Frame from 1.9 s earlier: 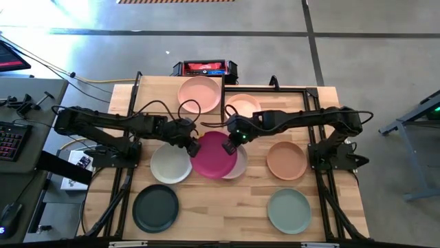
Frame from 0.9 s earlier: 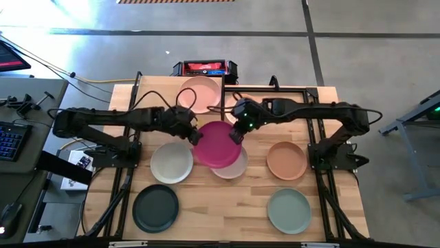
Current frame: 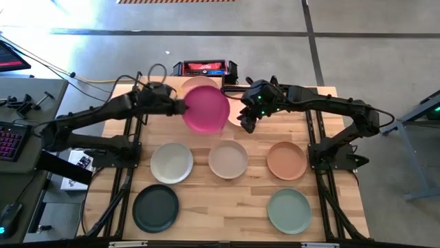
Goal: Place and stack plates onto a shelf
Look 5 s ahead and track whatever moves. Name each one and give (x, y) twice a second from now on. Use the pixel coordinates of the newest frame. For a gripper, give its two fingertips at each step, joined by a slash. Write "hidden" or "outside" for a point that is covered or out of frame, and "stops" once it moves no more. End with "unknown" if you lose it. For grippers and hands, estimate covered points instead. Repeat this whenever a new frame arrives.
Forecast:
magenta plate: (206, 110) (198, 90) (199, 90) (200, 93) stops
robot's left gripper: (188, 107)/(188, 107) (180, 92)/(180, 92) (181, 92)/(182, 91) (183, 97)/(185, 95) (179, 101)/(181, 100) (174, 96)/(177, 95) (173, 111)/(175, 111) (180, 133)/(182, 134) (187, 156)/(189, 157) (190, 168)/(192, 169) (189, 170)/(191, 171)
robot's right gripper: (238, 118)/(240, 114) (239, 119)/(241, 114) (241, 120)/(243, 116) (241, 119)/(243, 114) (241, 119)/(243, 114) (243, 121)/(245, 116) (250, 134)/(252, 129) (251, 144)/(253, 139) stops

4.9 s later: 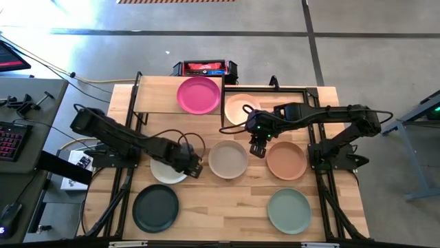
light grey plate: (172, 163) (172, 163) (172, 164) (171, 166) (174, 162) (184, 159) (184, 156) (184, 153) (186, 150) (195, 146) (199, 143)
robot's left gripper: (189, 170)/(192, 171) (188, 171)/(191, 173) (189, 175)/(191, 177) (189, 175)/(191, 176) (189, 174)/(190, 174) (191, 177)/(191, 177) (185, 179)/(185, 179) (182, 174)/(182, 174) (181, 171)/(181, 171) (184, 166)/(184, 166) (188, 159)/(188, 159)
robot's right gripper: (250, 143)/(252, 137) (250, 143)/(251, 137) (249, 142)/(251, 137) (249, 142)/(250, 137) (249, 142)/(250, 137) (247, 141)/(249, 136) (243, 141)/(245, 135) (242, 137)/(244, 132) (238, 129)/(242, 122) (230, 134)/(235, 129) (226, 140)/(231, 135)

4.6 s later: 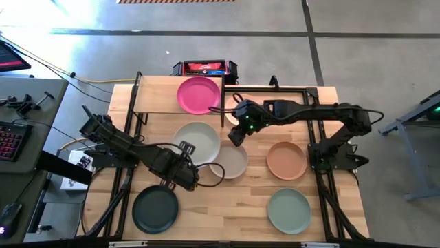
light grey plate: (197, 145) (200, 143) (203, 141) (207, 140) (208, 143) (210, 138) (210, 125) (206, 94) (212, 60) (210, 54) (205, 69)
robot's left gripper: (185, 164)/(185, 164) (189, 158)/(189, 158) (191, 156)/(191, 156) (191, 157)/(191, 158) (190, 159)/(188, 165) (184, 150)/(183, 158) (179, 143)/(179, 150) (177, 129)/(179, 136) (174, 117)/(176, 124) (162, 108)/(167, 114) (156, 108)/(160, 113)
robot's right gripper: (228, 136)/(233, 131) (226, 140)/(231, 135) (226, 140)/(229, 137) (227, 137)/(228, 137) (228, 136)/(228, 136) (230, 131)/(230, 131) (230, 121)/(230, 121) (225, 93)/(225, 93) (229, 63)/(229, 63) (230, 55)/(230, 55) (223, 65)/(223, 65)

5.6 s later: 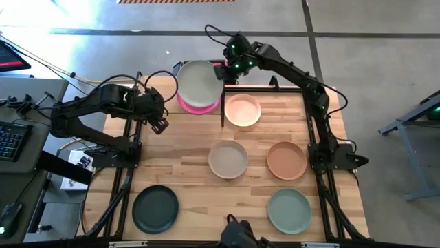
light grey plate: (200, 83) (198, 92) stops
robot's left gripper: (156, 108)/(161, 114) (156, 108)/(161, 114) (156, 108)/(161, 114) (156, 108)/(161, 114) (158, 124)/(162, 129) (152, 151)/(155, 157) (150, 167)/(153, 172) (151, 177)/(153, 183) (148, 183)/(150, 189) stops
robot's right gripper: (218, 79)/(218, 79) (216, 85)/(216, 85) (214, 84)/(216, 83) (214, 84)/(217, 83) (211, 95)/(213, 94) (213, 135)/(214, 132) (210, 165)/(212, 161) (207, 173)/(209, 169) stops

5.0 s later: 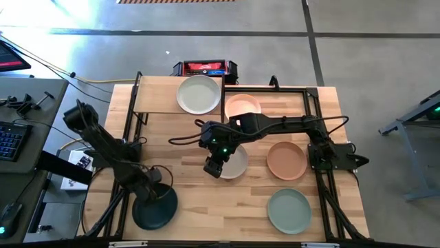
dark teal plate: (155, 206) (157, 211) (160, 209) (172, 190) (183, 172) (193, 157) (198, 148) (203, 146) (205, 145) (209, 146) (212, 147)
robot's left gripper: (147, 185)/(149, 191) (150, 191)/(150, 191) (150, 189)/(150, 189) (154, 179)/(154, 179) (165, 164)/(165, 164) (173, 153)/(173, 153) (179, 144)/(179, 144) (184, 140)/(184, 140) (185, 140)/(186, 140) stops
robot's right gripper: (206, 171)/(208, 167) (206, 171)/(208, 167) (206, 169)/(208, 165) (204, 151)/(206, 147) (205, 131)/(207, 127) (209, 128)/(213, 122) (211, 132)/(215, 127) (218, 133)/(222, 128) (220, 131)/(221, 130) (221, 129)/(221, 129) (223, 128)/(223, 128)

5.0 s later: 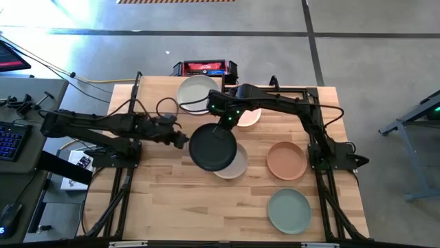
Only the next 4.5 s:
dark teal plate: (212, 147) (212, 142) (206, 116) (199, 89) (198, 76) (199, 81) (197, 85) (198, 91) (199, 93) (198, 94)
robot's left gripper: (186, 137)/(189, 139) (183, 130)/(186, 131) (182, 126)/(185, 127) (179, 124)/(182, 125) (178, 121)/(182, 122) (180, 131)/(183, 132) (175, 138)/(178, 140) stops
robot's right gripper: (223, 128)/(223, 128) (222, 123)/(222, 123) (215, 107)/(215, 107) (214, 79)/(214, 79) (214, 62)/(214, 62) (215, 72)/(215, 72) (214, 78)/(214, 78) (215, 81)/(215, 81) (213, 82)/(216, 81) (214, 88)/(217, 86)

